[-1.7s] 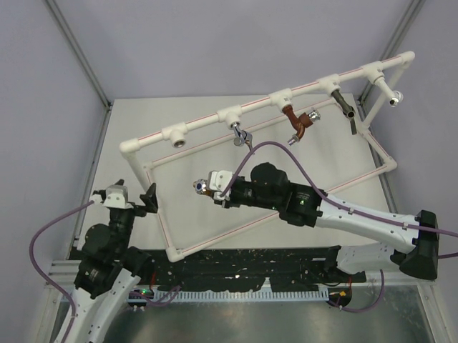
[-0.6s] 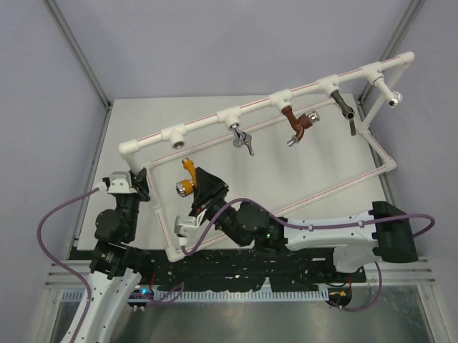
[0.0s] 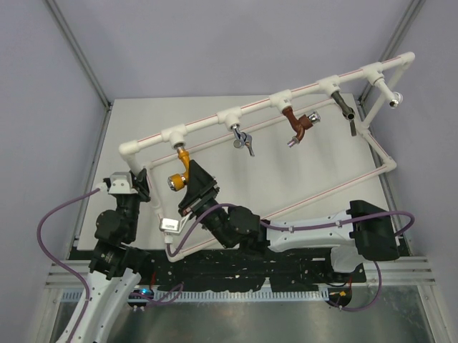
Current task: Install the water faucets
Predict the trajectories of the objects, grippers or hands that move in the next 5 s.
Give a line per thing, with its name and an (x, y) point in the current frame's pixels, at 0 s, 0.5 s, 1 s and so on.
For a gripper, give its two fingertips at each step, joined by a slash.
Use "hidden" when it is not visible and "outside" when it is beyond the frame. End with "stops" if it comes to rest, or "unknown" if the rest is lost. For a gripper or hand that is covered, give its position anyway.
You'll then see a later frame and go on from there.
orange faucet: (184, 172) (184, 171) (184, 170) (183, 169) (180, 167) (180, 167) (180, 167) (178, 166) (178, 164) (178, 160) (179, 158)
robot's right gripper: (188, 166)/(188, 163) (186, 165)/(185, 161) (187, 161)/(186, 157) (187, 160)/(184, 156) (183, 160)/(181, 155) (185, 160)/(184, 154) (185, 160)/(185, 154) (184, 160)/(185, 153) (182, 159)/(186, 152) stops

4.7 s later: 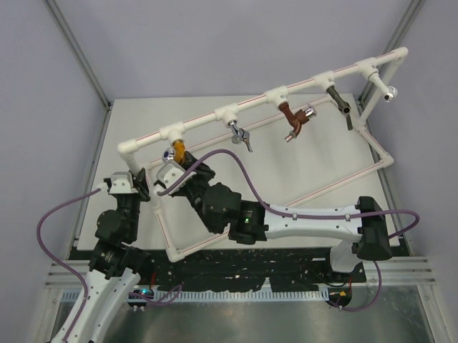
white pipe frame with taps: (264, 148) (263, 147) (261, 146) (260, 145) (260, 145) (260, 145) (260, 145) stops
robot's right gripper: (180, 158)/(187, 151) (182, 160)/(190, 154) (185, 161)/(193, 154) (187, 161)/(194, 154) (183, 162)/(191, 156) (180, 163)/(189, 159) (176, 162)/(185, 160) (172, 162)/(179, 163) (170, 160)/(174, 162) (168, 156)/(169, 161) (168, 158)/(174, 167)

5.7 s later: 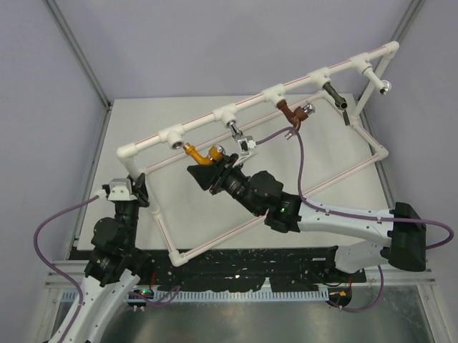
orange faucet: (205, 159) (210, 159) (201, 173) (191, 174) (188, 171) (187, 169) (187, 168) (187, 167) (182, 166) (179, 167) (183, 167)
robot's left gripper: (134, 172)/(142, 172) (130, 171)/(156, 175) (111, 175)/(142, 178) (118, 171)/(147, 169) (134, 168)/(140, 168) stops
robot's right gripper: (190, 167)/(195, 166) (201, 168)/(208, 162) (200, 176)/(205, 168) (199, 159)/(202, 153) (195, 160)/(195, 157) (199, 156)/(200, 152) (198, 154)/(198, 150) (198, 154)/(196, 150) (192, 154)/(190, 150) (192, 156)/(191, 151) (197, 154)/(196, 149)

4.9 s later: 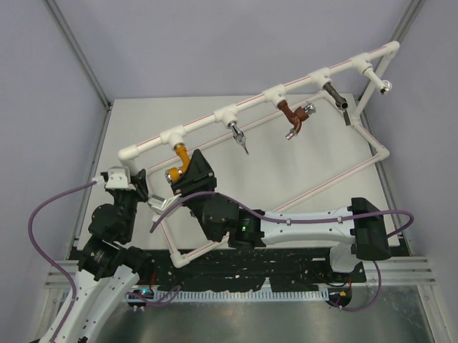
orange faucet: (183, 167) (183, 166) (183, 164) (184, 162) (185, 160) (187, 159) (189, 159) (190, 160) (191, 163) (192, 165) (193, 166)
robot's right gripper: (197, 154)/(196, 149) (196, 155)/(197, 149) (194, 160)/(198, 154) (190, 164)/(196, 158) (186, 168)/(193, 161) (176, 168)/(184, 164) (172, 170)/(179, 169) (170, 170)/(184, 172) (174, 165)/(194, 162) (187, 156)/(199, 155) (194, 153)/(211, 156)

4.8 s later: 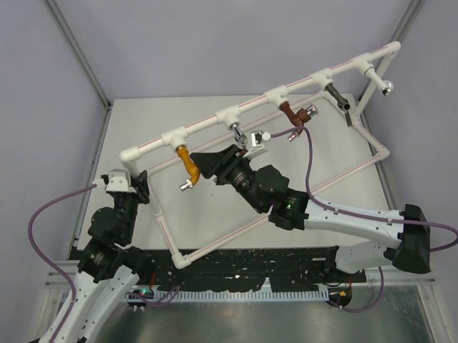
robot's left gripper: (137, 170)/(144, 170) (136, 170)/(144, 170) (136, 170)/(144, 170) (136, 170)/(144, 170) (136, 169)/(144, 169) (138, 169)/(146, 169) (138, 169)/(146, 169) (138, 169)/(146, 169) (138, 169)/(145, 169) (141, 165)/(149, 165) (139, 159)/(147, 159)
robot's right gripper: (192, 154)/(203, 156) (205, 154)/(227, 145) (201, 193)/(212, 161) (187, 182)/(189, 163) (183, 167)/(189, 159) (184, 165)/(196, 161) (186, 164)/(208, 155) (179, 174)/(206, 155) (182, 172)/(195, 166) (181, 167)/(196, 164) (194, 153)/(220, 145)

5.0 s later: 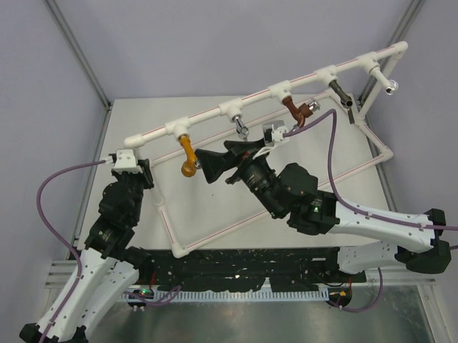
robot's right gripper: (197, 152)/(224, 142) (170, 170)/(199, 159) (184, 158)/(195, 158) (182, 153)/(186, 157) (190, 146)/(204, 153) (205, 170)/(233, 145) (195, 186)/(193, 164) (193, 166)/(187, 153) (188, 155)/(186, 150) (184, 155)/(191, 148) (183, 153)/(193, 150)

